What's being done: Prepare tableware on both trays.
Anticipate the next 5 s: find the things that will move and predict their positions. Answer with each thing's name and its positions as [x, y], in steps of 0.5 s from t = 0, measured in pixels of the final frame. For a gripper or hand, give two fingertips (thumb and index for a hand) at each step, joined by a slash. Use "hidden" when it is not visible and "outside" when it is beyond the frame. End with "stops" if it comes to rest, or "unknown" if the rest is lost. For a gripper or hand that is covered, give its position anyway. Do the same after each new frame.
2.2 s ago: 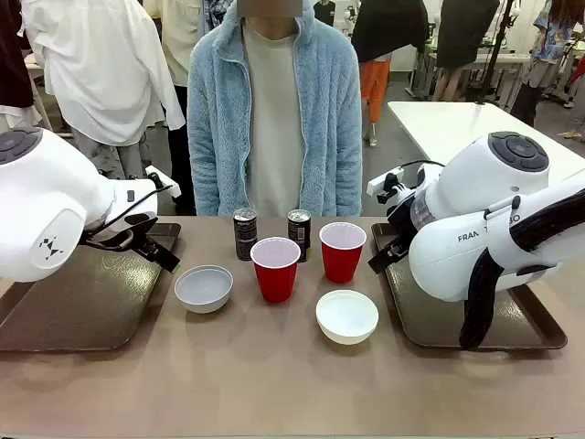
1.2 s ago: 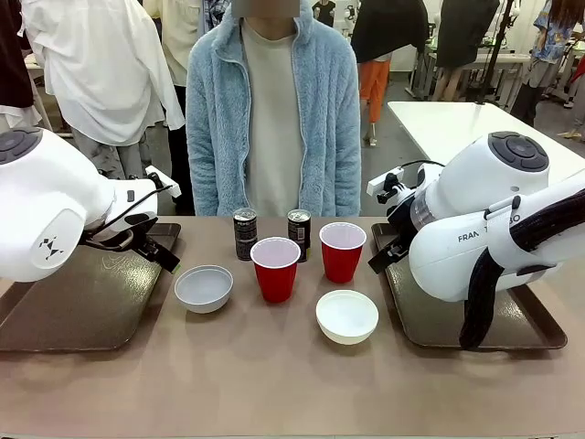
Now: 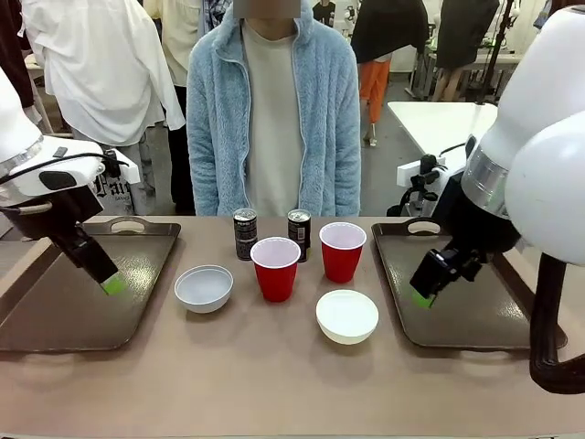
black drink can: [299, 236] [299, 236] [299, 236] [299, 236] [299, 236] [299, 236] [299, 236] [281, 169] [278, 125] [339, 155] [415, 201]
hand on the right: outside outside outside outside [320, 214]/[331, 225] [305, 221]/[319, 230] [290, 227]/[307, 234] [271, 167]/[278, 174] [267, 124]/[269, 130] [328, 154]/[339, 154] [404, 201]/[426, 194]
robot's left gripper: [114, 289]/[87, 264] [130, 270]/[113, 266] [57, 228]/[74, 259] outside/[3, 263] outside outside outside outside [106, 230]/[71, 237] [69, 218]/[37, 228] [160, 227]/[123, 223]
robot's right gripper: [463, 278]/[420, 302] [436, 264]/[403, 260] [504, 248]/[499, 206] outside outside stops

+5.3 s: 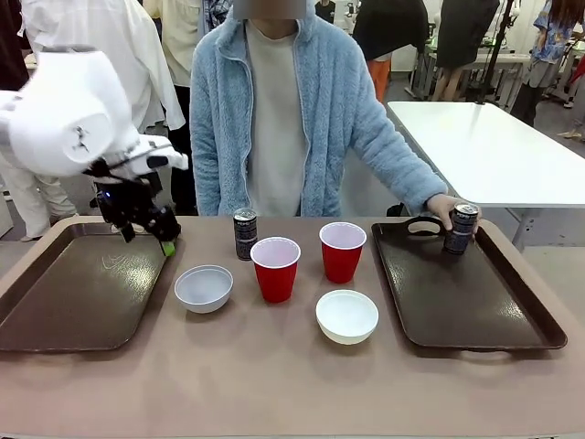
black drink can: [246, 234] [246, 234] [246, 234] [246, 234] [246, 234] [246, 234] [246, 234] [246, 234] [198, 220] [139, 224] [127, 227]
light grey bowl: [204, 289] [204, 289] [204, 289] [198, 285] [191, 282] [166, 276] [93, 268] [62, 274] [76, 275] [64, 282] [69, 282]
hand on the left: outside outside outside outside outside outside [233, 214]/[223, 225] [254, 219]/[237, 226] [213, 206]/[185, 213] [152, 215]/[121, 214] outside
hand on the right: [450, 229]/[479, 218] [422, 205]/[431, 198] outside outside outside outside outside outside outside outside outside
robot's left gripper: [169, 254]/[134, 242] [200, 283]/[168, 266] [187, 282]/[179, 278] [186, 281]/[185, 281] [184, 282]/[183, 281] [147, 265]/[145, 265] [53, 271]/[51, 271] [26, 275]/[25, 275] [48, 273]/[47, 273] [51, 281]/[49, 281] outside

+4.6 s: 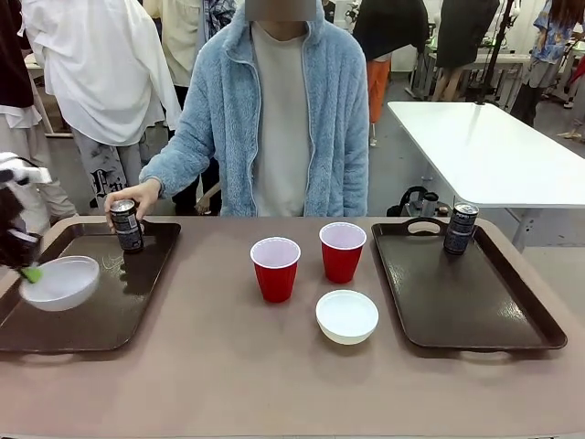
light grey bowl: [60, 284] [72, 281] [83, 279] [103, 286] [110, 287] stops
hand on the right: outside outside outside outside outside outside outside outside [343, 211]/[348, 222] [313, 197]/[320, 212] [264, 240]/[303, 258]
robot's left gripper: [35, 279]/[34, 279] outside [47, 272]/[45, 272] [91, 285]/[80, 285] [98, 282]/[68, 280] [77, 278]/[45, 275] [58, 272]/[18, 268] [62, 272]/[25, 268] [36, 241]/[20, 256] [6, 246]/[8, 268] outside/[2, 267]
robot's right gripper: outside outside outside outside outside outside outside outside outside [519, 258]/[475, 230] [449, 260]/[400, 246]

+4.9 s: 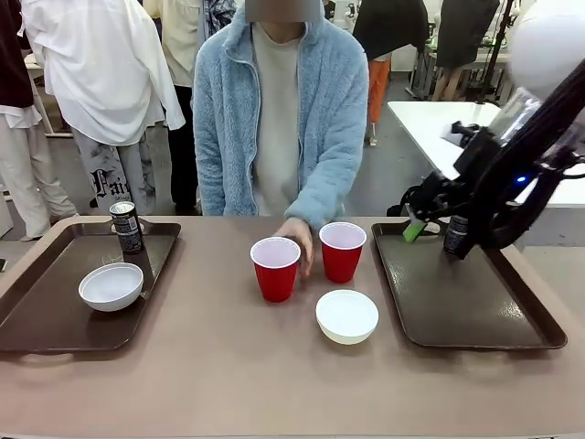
red plastic cup: [275, 269] [270, 223] [264, 177] [275, 88] [322, 133] [429, 221] [434, 233] [439, 246] [441, 253] stops
hand on the right: [266, 245]/[307, 264] [257, 218]/[287, 234] [249, 190]/[266, 203] [260, 101]/[269, 112] [304, 143]/[329, 149] [403, 219]/[452, 222] outside outside outside outside outside
robot's right gripper: [455, 257]/[407, 241] [431, 272]/[383, 268] [499, 303]/[451, 295] [525, 307]/[476, 298] [504, 293]/[455, 289] [515, 324]/[464, 332] [565, 344]/[510, 356] [490, 289]/[437, 297] [453, 282]/[403, 291] [449, 281]/[399, 290] [410, 286]/[364, 294]

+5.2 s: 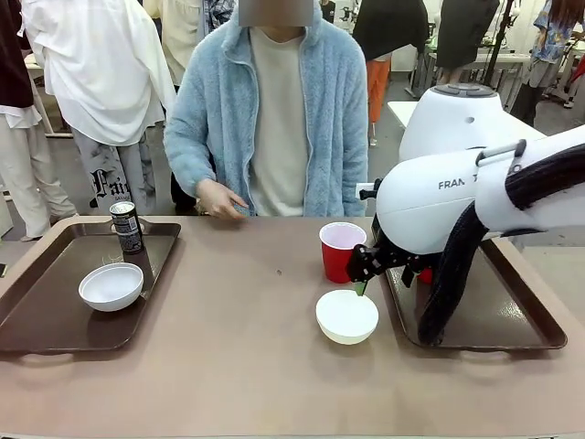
red plastic cup: [342, 252] [345, 252] [284, 230] [208, 202] [131, 175] [98, 200] [75, 240] [66, 255] stops
white bowl: [347, 316] [347, 316] [347, 316] [347, 316] [347, 316] [347, 316] [347, 316] [362, 312] [387, 304] [412, 296] [429, 294]
hand on the left: [248, 206]/[244, 219] [327, 236]/[323, 257] [290, 222]/[275, 241] [224, 196]/[194, 213] [158, 171]/[114, 184] [128, 172]/[97, 178] [108, 181]/[97, 178] outside outside outside outside
robot's right gripper: [403, 285]/[358, 292] [403, 306]/[359, 315] [460, 328]/[411, 343] [438, 315]/[391, 326] [412, 305]/[366, 313] [396, 298]/[352, 305] [376, 310]/[365, 312] [376, 318]/[368, 319] [377, 309]/[375, 309] [434, 292]/[432, 292] [475, 292]/[472, 292]

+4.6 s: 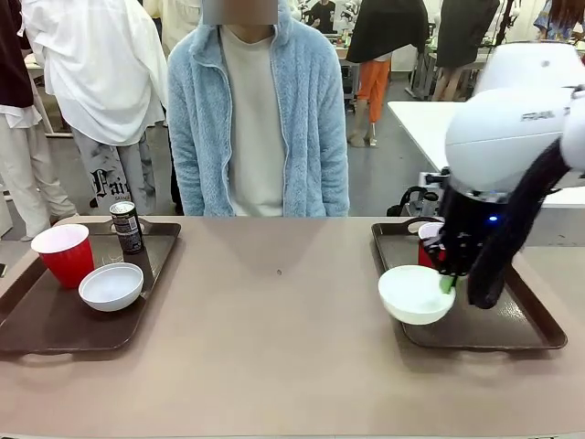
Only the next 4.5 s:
white bowl: [417, 294] [432, 294] [436, 304] [433, 313] stops
robot's right gripper: [448, 291]/[446, 291] [472, 292]/[470, 291] [461, 304]/[454, 303] [470, 300]/[450, 299] [511, 287]/[461, 286] [520, 282]/[465, 281] [517, 285]/[463, 283] [515, 266]/[476, 237] [557, 256]/[545, 207] outside

